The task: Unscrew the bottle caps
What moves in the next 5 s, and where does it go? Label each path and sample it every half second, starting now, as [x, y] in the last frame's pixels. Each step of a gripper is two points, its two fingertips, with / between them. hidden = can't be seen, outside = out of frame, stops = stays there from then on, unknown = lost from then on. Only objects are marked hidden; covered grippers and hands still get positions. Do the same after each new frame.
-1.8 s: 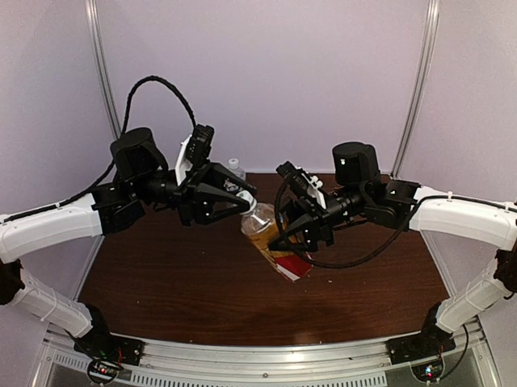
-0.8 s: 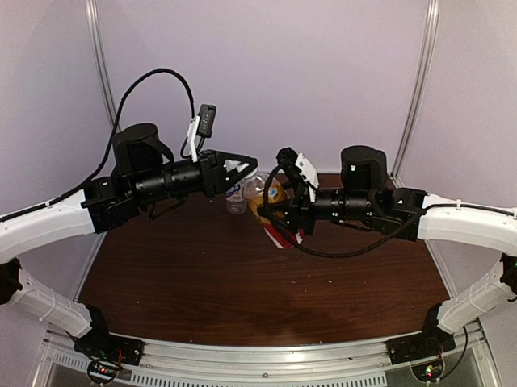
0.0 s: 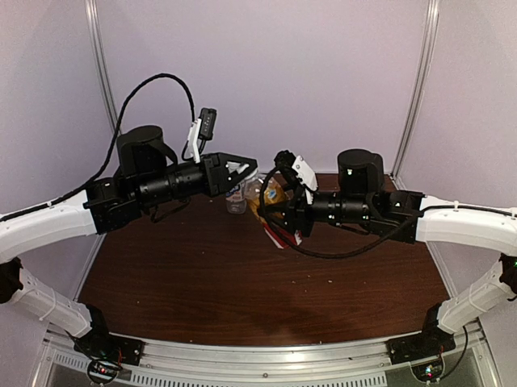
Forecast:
amber tea bottle with red and yellow label: [272, 209] [271, 209] [271, 210] [271, 214] [280, 206] [301, 192] [322, 181] [325, 186] [326, 191] stops
white tea bottle cap: [246, 169] [246, 169] [245, 169] [228, 263] [250, 296] [255, 296] [257, 297] hidden hidden hidden hidden
robot's left gripper: [248, 162]/[254, 162] [248, 162]/[254, 162] [246, 160]/[255, 162] [246, 161]/[258, 165] [226, 145]/[241, 153] [217, 191]/[235, 206] [234, 260]/[252, 279] [254, 281]/[268, 302] [253, 289]/[263, 305] [253, 290]/[261, 302] [247, 283]/[253, 291]
robot's right gripper: [260, 210]/[268, 196] [259, 210]/[267, 196] [259, 211]/[266, 197] [258, 215]/[264, 202] [270, 207]/[277, 194] [287, 196]/[295, 185] [311, 179]/[321, 172] [314, 185]/[324, 179] stops

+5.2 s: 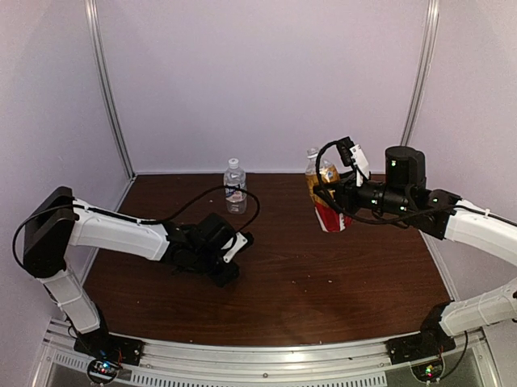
amber tea bottle with red and yellow label: [326, 191] [324, 193] [319, 201] [296, 231] [283, 241] [274, 241] [252, 232] [209, 219] [198, 226] stops
robot's left gripper: [230, 269]/[237, 276] [206, 267]/[215, 275] [205, 243]/[227, 259] [235, 200]/[247, 216] [256, 208]/[263, 218] [260, 210]/[263, 214] [245, 203]/[250, 207] [189, 192]/[198, 196] [190, 204]/[199, 207] [189, 206]/[203, 211] [182, 198]/[208, 207]
robot's right gripper: [315, 189]/[326, 182] [314, 191]/[325, 184] [309, 198]/[318, 191] [284, 237]/[287, 225] [271, 246]/[272, 232] [271, 248]/[272, 234] [270, 251]/[277, 224] [274, 243]/[287, 217] [277, 246]/[291, 220] stops

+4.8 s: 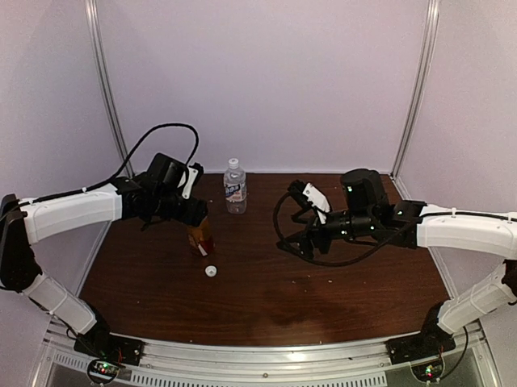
clear water bottle: [235, 188] [235, 188] [235, 188] [235, 188] [235, 188] [238, 189] [241, 192] [255, 188] [272, 206] [280, 220] [281, 222]
white water bottle cap: [233, 162] [233, 162] [233, 162] hidden hidden hidden [239, 165] [238, 154] [253, 165] [260, 176] [260, 177]
robot's left gripper: [186, 204]/[206, 212] [182, 175]/[211, 184] [203, 152]/[231, 159] [220, 160]/[242, 165] [228, 165]/[244, 170] [234, 163]/[243, 167] [240, 166]/[247, 169] [247, 153]/[251, 157] [264, 166]/[264, 175] [270, 178]/[268, 188] [271, 178]/[268, 188]
robot's right gripper: [277, 246]/[292, 220] [279, 243]/[295, 218] [280, 227]/[301, 207] [290, 220]/[314, 202] [292, 232]/[316, 215] [292, 232]/[316, 216] [292, 228]/[317, 211] [284, 213]/[304, 189] [282, 224]/[289, 195] [278, 233]/[279, 205] [276, 234]/[272, 214]

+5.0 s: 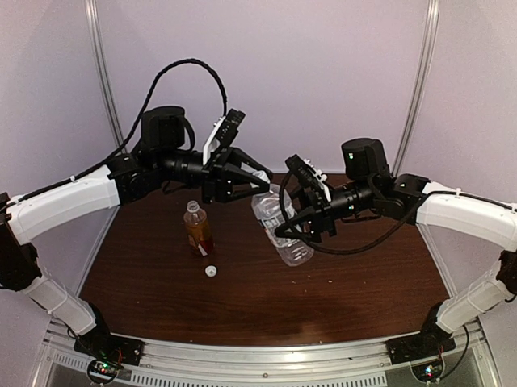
white water bottle cap: [260, 177] [259, 177] [262, 181] [262, 179] [258, 172] [257, 177] [259, 187] [258, 189] [259, 185] [260, 178] [261, 174]
robot's left gripper: [271, 177]/[268, 187] [272, 176]/[268, 192] [271, 171]/[267, 186] [269, 174]/[267, 181] [260, 165]/[265, 167] [245, 153]/[255, 160] [257, 167]/[253, 182] [262, 179]/[256, 191] [262, 180]/[258, 187] [261, 165]/[267, 167] [260, 163]/[272, 170]
robot's right gripper: [276, 233]/[272, 215] [276, 232]/[271, 217] [277, 237]/[271, 222] [276, 233]/[271, 219] [273, 218]/[277, 205] [275, 222]/[278, 209] [279, 237]/[274, 225] [277, 238]/[271, 227] [276, 238]/[271, 227] [274, 218]/[277, 208] [274, 219]/[277, 208]

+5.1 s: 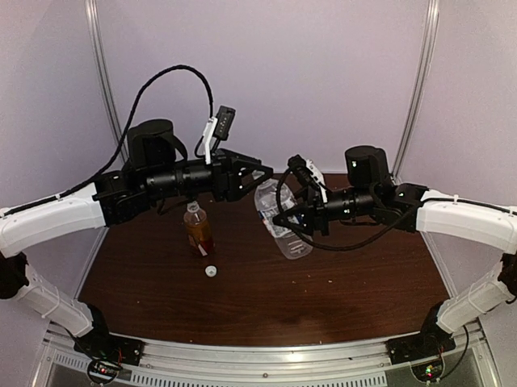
clear water bottle: [282, 216] [284, 230] [282, 234] [280, 234] [278, 211] [281, 210] [279, 228] [277, 230] [275, 230] [276, 219] [277, 207]
white water bottle cap: [261, 173] [262, 186] [261, 190] [260, 189] [258, 166] [262, 166] [256, 185] [255, 185] [254, 184] [256, 174] [260, 164]
robot's left gripper: [260, 163]/[271, 172] [257, 162]/[251, 184] [269, 180]/[261, 196] [268, 180]/[263, 190] [260, 160]/[265, 163] [256, 157]/[270, 165] [248, 152]/[246, 171] [260, 167]/[250, 188] [262, 177]/[257, 187] [263, 165]/[264, 172] [262, 160]/[271, 163]
robot's right gripper: [274, 221]/[276, 210] [279, 236]/[274, 225] [278, 241]/[272, 231] [276, 239]/[270, 229] [270, 213]/[273, 203] [273, 213]/[276, 204] [273, 234]/[271, 223] [272, 238]/[266, 227] [271, 237]/[265, 227] [268, 222]/[268, 212] [269, 211]/[274, 201]

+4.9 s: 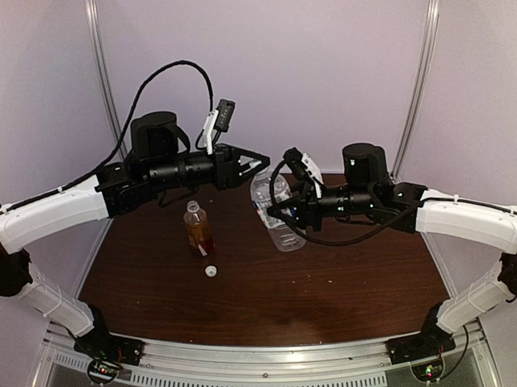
clear water bottle: [277, 206] [279, 209] [275, 220] [272, 227] [271, 228] [271, 210] [272, 203] [271, 210] [269, 224] [266, 230] [264, 232]
white water bottle cap: [259, 164] [263, 164] [255, 176] [250, 183] [250, 183] [250, 165] [255, 160] [254, 165] [248, 179] [243, 184] [242, 187]
robot's left gripper: [262, 159]/[269, 162] [253, 158]/[265, 167] [248, 158]/[244, 181] [258, 171]/[250, 191] [257, 176]/[253, 186] [255, 160]/[257, 164] [253, 160]/[263, 162] [239, 155]/[249, 164] [246, 162]/[238, 188] [252, 174]/[242, 193] [250, 176]/[242, 190]
robot's right gripper: [269, 210]/[274, 201] [271, 213]/[275, 203] [268, 231]/[267, 220] [266, 234]/[262, 224] [266, 234]/[262, 223] [263, 213]/[265, 203] [263, 206]/[269, 197] [263, 212]/[267, 201] [261, 236]/[258, 224] [260, 239]/[254, 228] [259, 239]/[254, 228]

